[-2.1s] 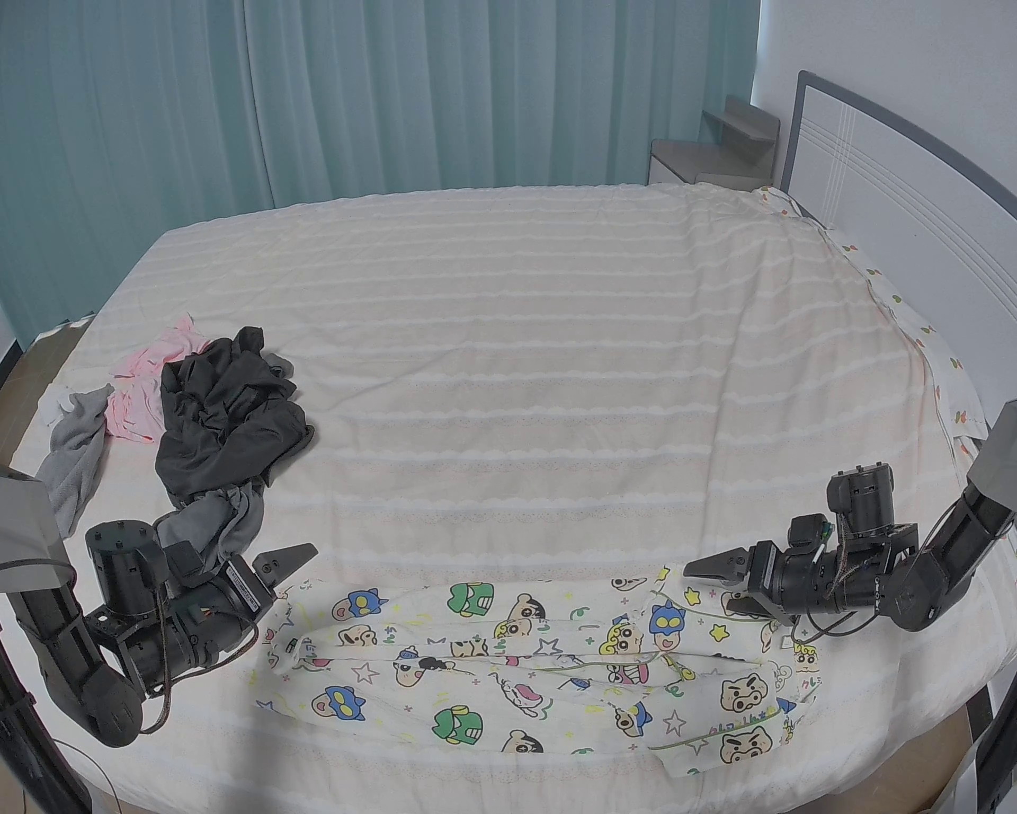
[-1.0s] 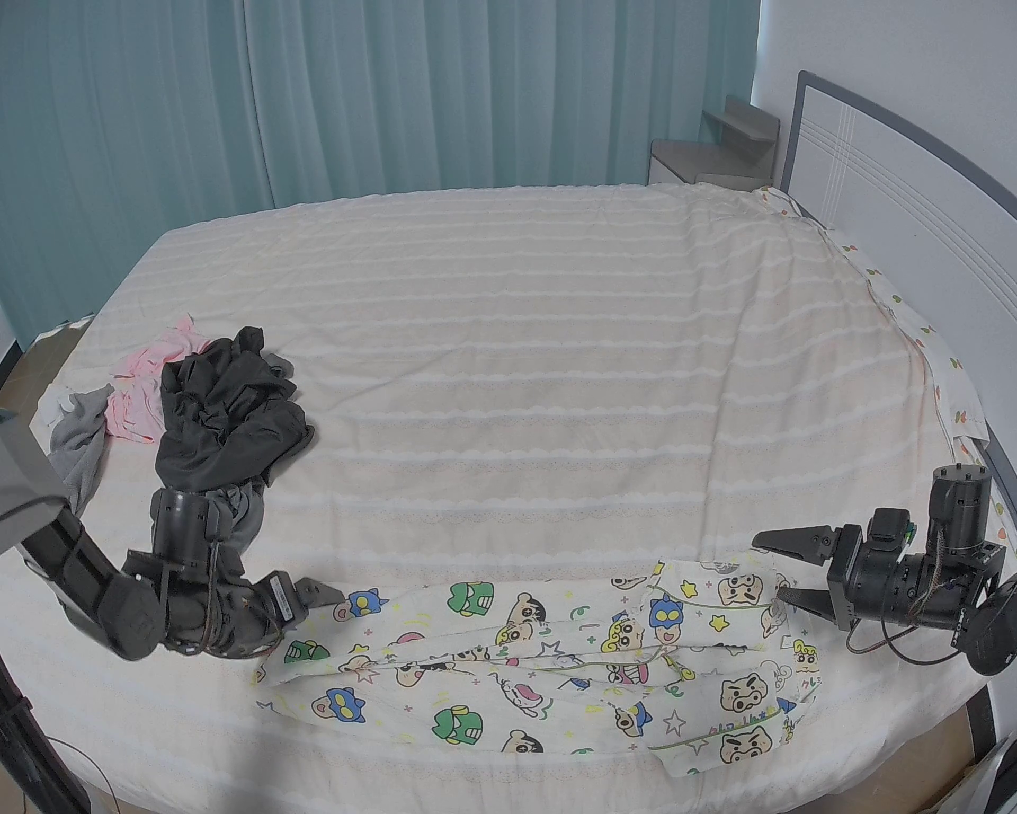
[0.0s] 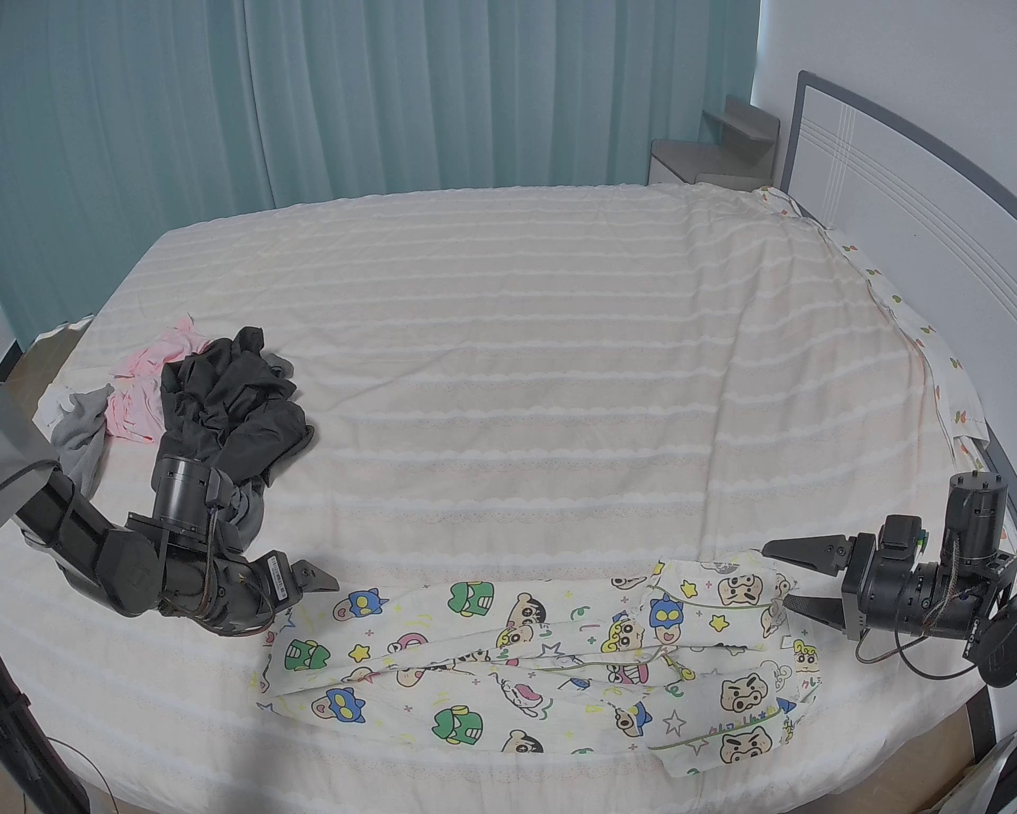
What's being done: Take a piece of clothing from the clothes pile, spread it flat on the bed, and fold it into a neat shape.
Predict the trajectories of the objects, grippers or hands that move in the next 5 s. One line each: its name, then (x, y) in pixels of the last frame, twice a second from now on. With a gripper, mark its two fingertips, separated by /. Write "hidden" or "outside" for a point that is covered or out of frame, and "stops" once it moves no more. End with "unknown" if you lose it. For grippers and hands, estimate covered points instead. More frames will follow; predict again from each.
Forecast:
robot's left gripper: (271, 616)/(331, 584) (298, 623)/(312, 616) (296, 601)/(300, 600) (295, 549)/(298, 548) (295, 557)/(298, 555) (290, 572)/(310, 562) (253, 566)/(312, 537) (285, 552)/(345, 509) (286, 584)/(343, 546) (243, 567)/(292, 521) (235, 570)/(261, 496)
robot's right gripper: (767, 542)/(786, 591) (766, 543)/(785, 592) (765, 545)/(784, 594) (765, 546)/(784, 595) (764, 546)/(784, 595) (763, 550)/(783, 599) (763, 551)/(783, 600) (761, 556)/(782, 603) (756, 561)/(778, 608) (756, 554)/(777, 603) (711, 516)/(750, 566)

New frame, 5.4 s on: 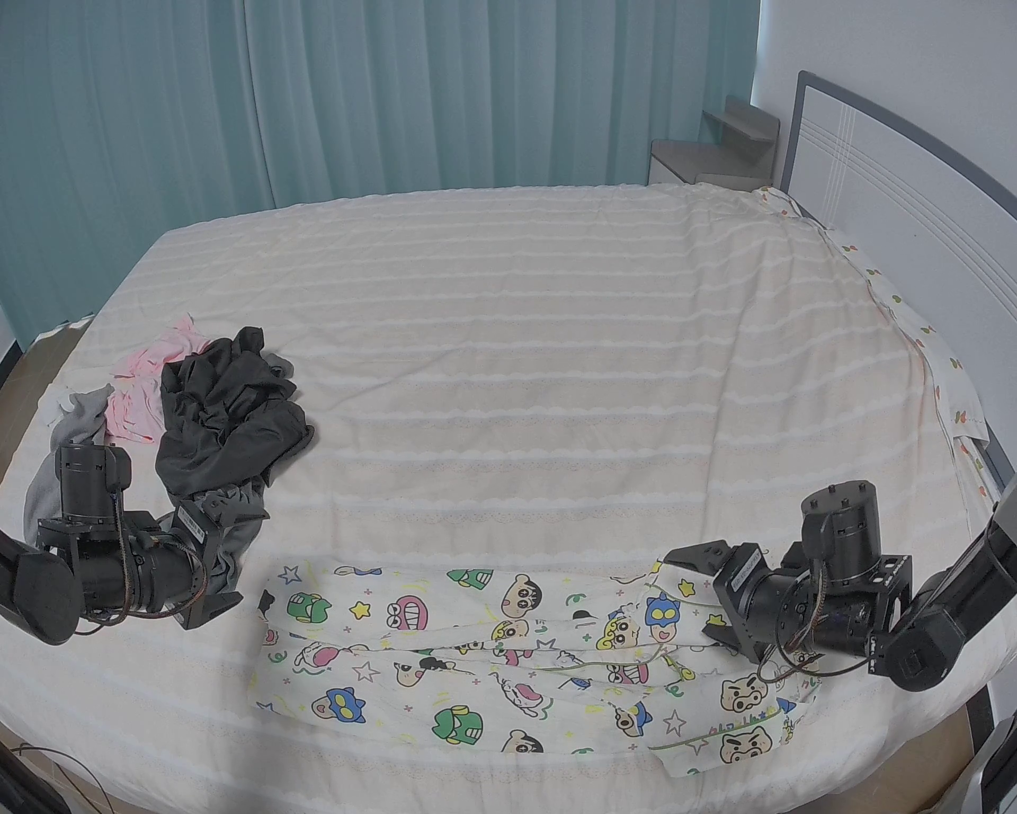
robot's left gripper: (237, 592)/(259, 513) (238, 594)/(260, 517) (238, 594)/(260, 517) (239, 594)/(260, 517) (239, 595)/(260, 518) (240, 595)/(261, 519) (240, 596)/(262, 519) (235, 588)/(259, 512) (235, 604)/(288, 566) (241, 619)/(306, 613) (269, 624)/(338, 624)
robot's right gripper: (669, 549)/(705, 617) (664, 578)/(701, 643) (678, 573)/(712, 637) (694, 607)/(700, 618) (705, 623)/(706, 626) (710, 641)/(711, 643) (709, 641)/(714, 648) (709, 606)/(750, 662) (755, 558)/(791, 618) (780, 551)/(799, 617) (794, 569)/(809, 634)

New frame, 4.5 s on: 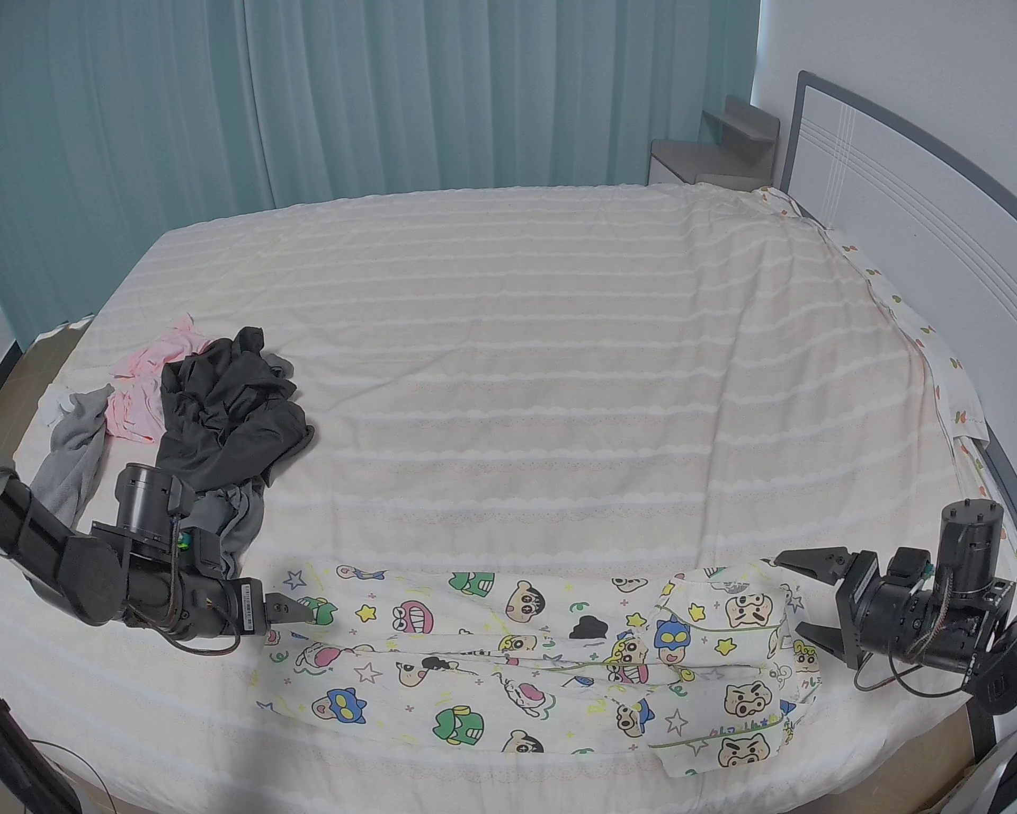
white cartoon-print garment: (543, 661) (543, 661) (543, 661) (542, 662) (540, 663) (520, 660) (475, 660) (427, 660) (389, 659) (405, 657) (451, 650)
robot's left gripper: (241, 619)/(306, 613) (269, 624)/(338, 624) (278, 626)/(346, 626) (307, 637)/(328, 636) (308, 636)/(312, 636) (273, 623)/(277, 623) (221, 620)/(225, 619) (169, 613)/(172, 612) (129, 590)/(132, 589) (186, 575)/(190, 574) (338, 569)/(344, 568)
robot's right gripper: (780, 551)/(799, 617) (794, 569)/(809, 634) (793, 574)/(808, 638) (791, 579)/(807, 642) (789, 583)/(805, 646) (788, 584)/(804, 647) stops

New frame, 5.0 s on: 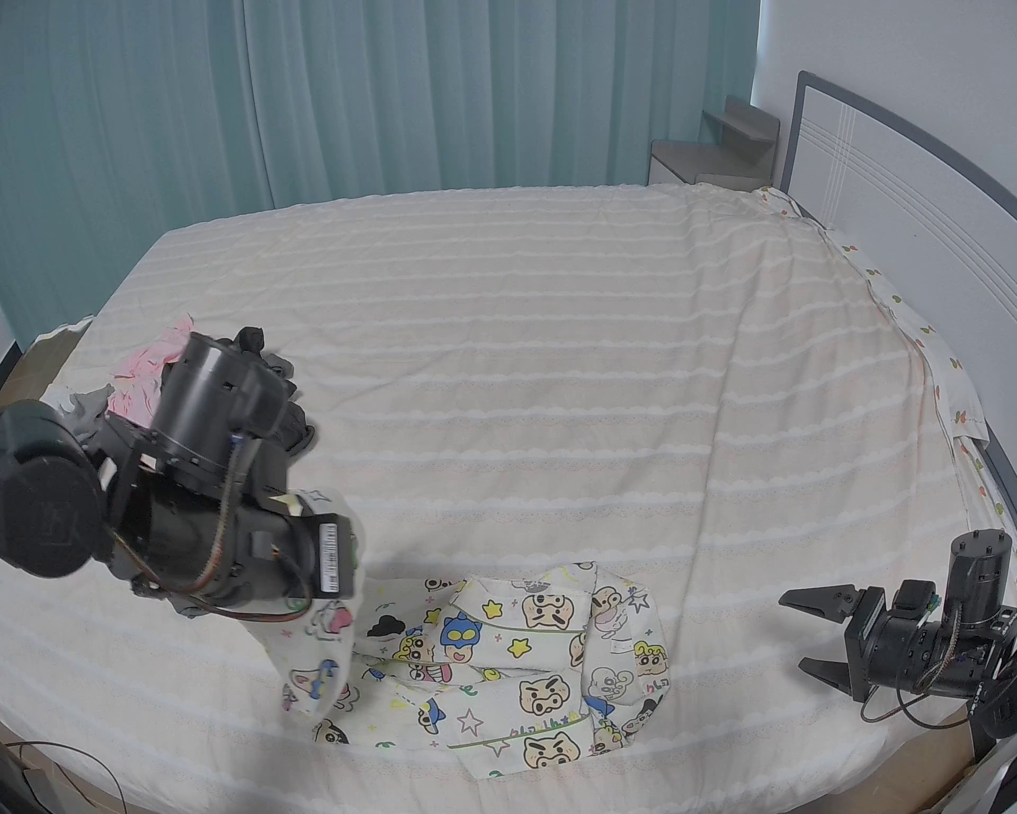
white cartoon-print garment: (451, 650) (493, 652) (510, 658) (518, 660) (521, 662) (521, 663) (521, 663) (544, 663) (564, 666) (572, 670) (577, 673)
robot's left gripper: (338, 569)/(344, 568) (483, 589)/(489, 589) (549, 578)/(556, 577) (583, 583)/(589, 582) (536, 579)/(646, 562) (461, 577)/(569, 552) (277, 620)/(339, 574) (245, 631)/(284, 583) (243, 635)/(281, 587) stops
robot's right gripper: (785, 591)/(802, 653) (786, 591)/(803, 653) (786, 590)/(803, 652) (787, 589)/(803, 652) (786, 590)/(803, 652) (784, 586)/(801, 648) (677, 561)/(730, 611) (582, 590)/(669, 605) (572, 609)/(664, 599) (571, 617)/(663, 593) (557, 648)/(648, 615)

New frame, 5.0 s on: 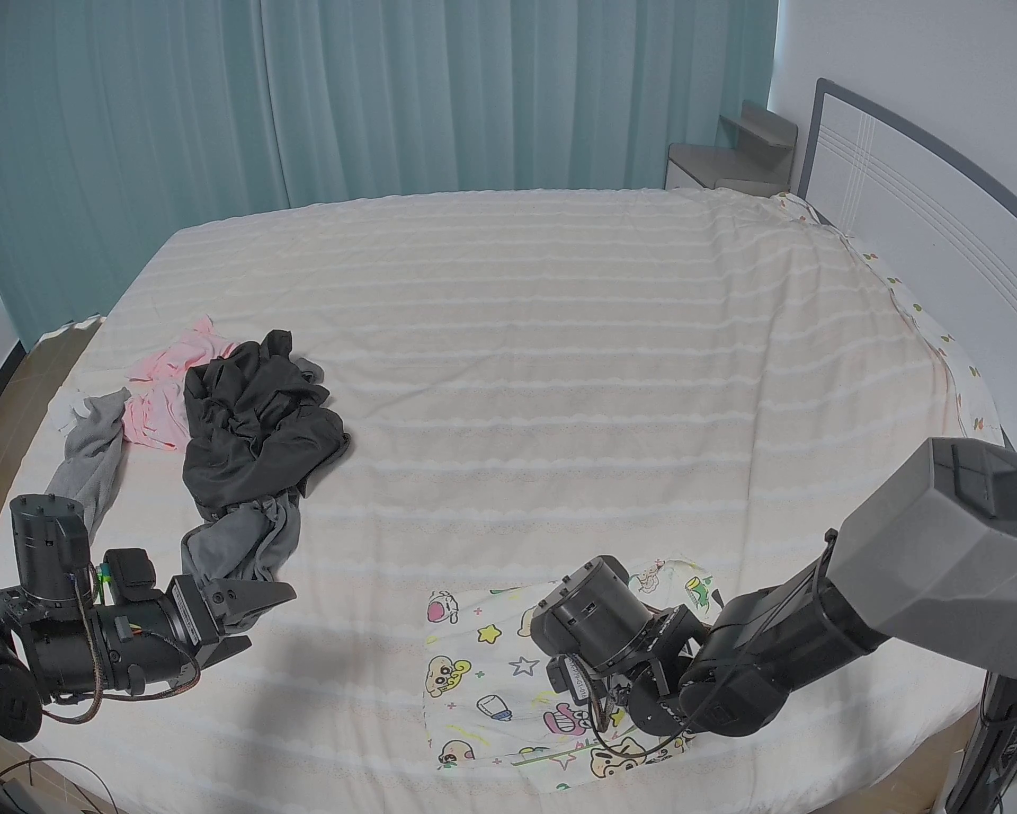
robot's right gripper: (557, 648)/(648, 615) (614, 658)/(700, 623) (697, 661)/(783, 625) (711, 638)/(797, 613) (675, 672)/(745, 677) (672, 680)/(738, 688) (701, 700)/(704, 700) (734, 709)/(737, 709) (742, 718)/(745, 718) (717, 708)/(779, 707) (720, 575)/(771, 597)

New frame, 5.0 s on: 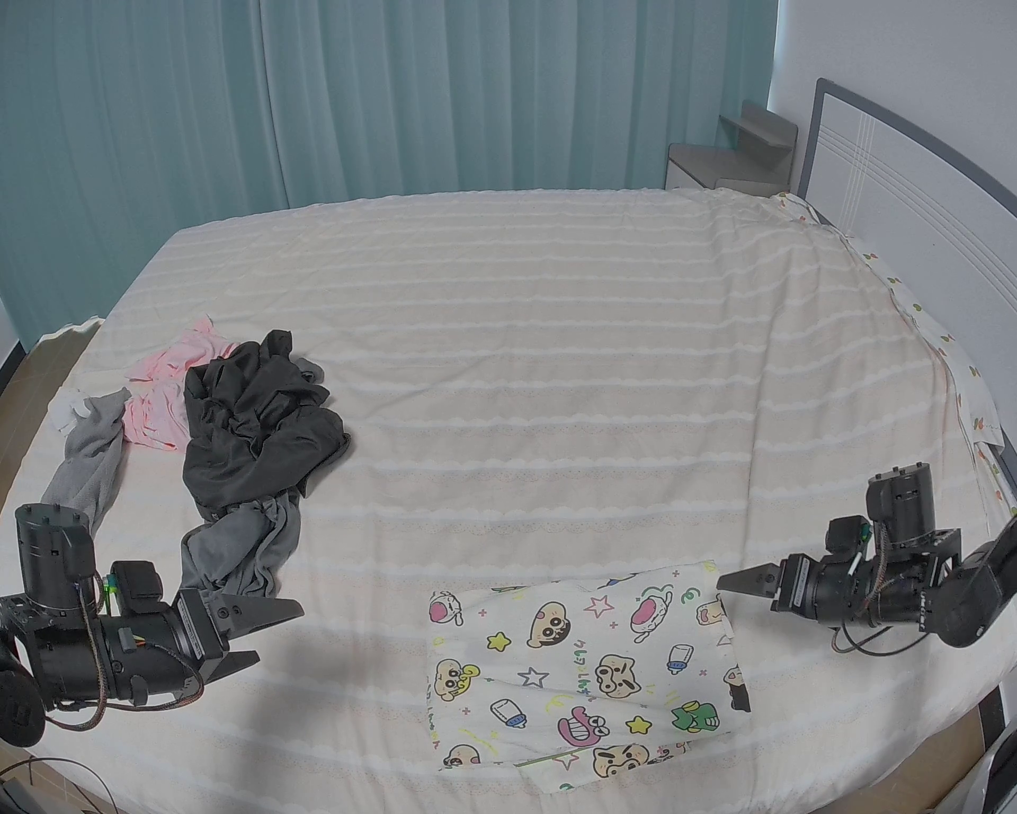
robot's left gripper: (254, 654)/(293, 609) (259, 661)/(298, 616) (260, 662)/(299, 617) (260, 662)/(300, 617) (260, 662)/(300, 617) (285, 678)/(330, 638) (363, 663)/(424, 628) (401, 663)/(463, 634) (424, 675)/(486, 654) (449, 676)/(513, 658) (475, 677)/(480, 676)
robot's right gripper: (720, 575)/(771, 597) (673, 539)/(723, 566) (678, 554)/(688, 559) (700, 534)/(702, 535) (701, 534)/(703, 535) (703, 537)/(749, 567) (690, 565)/(734, 594) (665, 599)/(712, 623) (652, 618)/(699, 640) (637, 608)/(681, 634) (658, 627)/(661, 629)

